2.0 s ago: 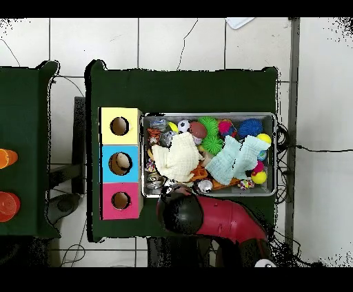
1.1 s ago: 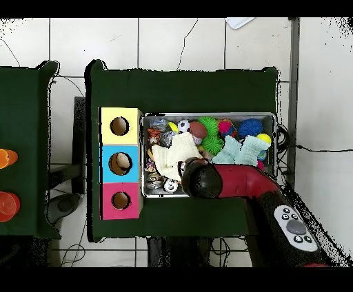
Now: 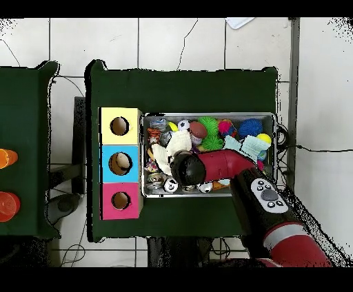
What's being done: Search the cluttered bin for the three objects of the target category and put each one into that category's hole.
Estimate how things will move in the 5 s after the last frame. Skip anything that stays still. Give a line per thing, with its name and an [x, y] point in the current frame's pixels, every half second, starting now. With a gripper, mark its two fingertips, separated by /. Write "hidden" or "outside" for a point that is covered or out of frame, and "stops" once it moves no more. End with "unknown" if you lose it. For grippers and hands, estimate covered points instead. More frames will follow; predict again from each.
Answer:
cream cloth: [175, 155] [179, 150] [202, 147] [213, 141] [215, 142] stops
robot gripper: [174, 160]/[179, 162] [180, 155]/[185, 158] [205, 148]/[209, 150] [216, 141]/[221, 144] [210, 138]/[222, 144] [168, 140]/[180, 146] [152, 131]/[164, 136] [157, 136]/[171, 140] [159, 138]/[173, 141] [156, 140]/[170, 143] [153, 138]/[165, 141]

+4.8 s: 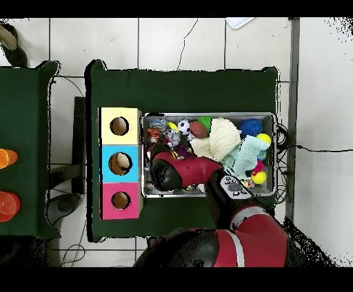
orange toy tiger: [154, 136] [155, 135] [156, 149] hidden [132, 168] [127, 172] stops
toy hamburger: hidden hidden hidden [154, 149] [154, 144] stops
robot gripper: [153, 139]/[167, 142] [154, 137]/[161, 140] [155, 152]/[161, 154] [147, 161]/[154, 164] [135, 168]/[141, 170] [125, 174]/[132, 176] stops

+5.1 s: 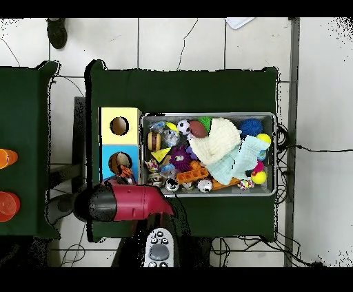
orange toy tiger: [125, 172] [121, 161] hidden hidden [121, 164] stops
purple toy block: [191, 152] [191, 152] [191, 152] [191, 152] hidden hidden [182, 141] [181, 142] [181, 141] [183, 140] [181, 138]
robot gripper: [122, 174]/[129, 176] [117, 160]/[125, 164] [126, 145]/[136, 155] [152, 140]/[162, 150] [176, 141]/[187, 149] [179, 147]/[190, 153] [171, 154]/[182, 160] [162, 160]/[172, 167] [160, 164]/[169, 172] [167, 162]/[175, 170] [178, 153]/[185, 162]

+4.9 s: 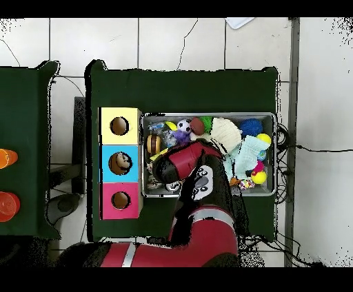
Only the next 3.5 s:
cream cloth: [219, 139] [222, 138] [226, 137] [229, 138] [231, 138] [233, 135] [230, 134] [229, 134]
purple toy block: [181, 137] [178, 144] hidden [179, 145] [180, 145] [177, 147] [173, 150] [172, 151]
small soccer ball: [184, 127] [184, 127] [184, 127] [184, 127] [184, 127] [181, 126] [176, 126] [174, 126]
brown toy football: [197, 127] [197, 126] [197, 125] [197, 125] [197, 125] [195, 125] [191, 126] [189, 126]
robot gripper: [178, 153]/[185, 162] [179, 156]/[187, 165] [186, 152]/[194, 160] [195, 155]/[203, 164] [200, 155]/[208, 164] [210, 156]/[218, 165] [206, 158]/[214, 166] [203, 158]/[211, 167]

